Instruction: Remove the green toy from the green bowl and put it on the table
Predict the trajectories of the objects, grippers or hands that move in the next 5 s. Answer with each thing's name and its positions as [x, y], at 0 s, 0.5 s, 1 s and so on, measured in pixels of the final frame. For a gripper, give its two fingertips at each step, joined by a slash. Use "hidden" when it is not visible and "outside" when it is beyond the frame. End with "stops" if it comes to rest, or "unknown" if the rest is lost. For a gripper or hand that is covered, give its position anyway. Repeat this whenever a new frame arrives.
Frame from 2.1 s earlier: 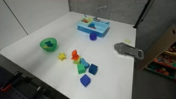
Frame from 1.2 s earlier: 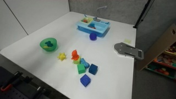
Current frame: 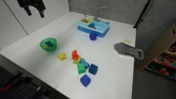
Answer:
gripper: [43, 18]/[31, 16] [47, 27]/[37, 25] [48, 32]/[39, 30] [48, 33]/[38, 30] [48, 37]/[39, 35] [50, 40]/[41, 38] [51, 42]/[42, 41] [51, 44]/[43, 42] [50, 45]/[42, 44] [52, 45]/[44, 43] [53, 44]/[46, 43]

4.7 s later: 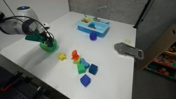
dark teal toy animal: [49, 44] [49, 44] [49, 44] [48, 38] [54, 32] [63, 32] [68, 39] [70, 47] [70, 51] stops
gripper: [52, 44]/[44, 43] [53, 45]/[47, 44] [51, 45]/[48, 44] [50, 38]/[47, 37] [55, 31]/[52, 30] [65, 30]/[63, 30] [70, 37]/[68, 37] [73, 47]/[70, 47] [72, 51]/[70, 51] [73, 49]/[68, 48] [70, 43]/[63, 42]

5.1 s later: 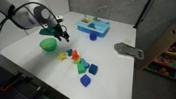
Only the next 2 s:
gripper: [68, 42]/[61, 41] [63, 37]/[56, 35] [55, 31]/[48, 28] [45, 22]/[37, 19] [37, 13]/[28, 10]

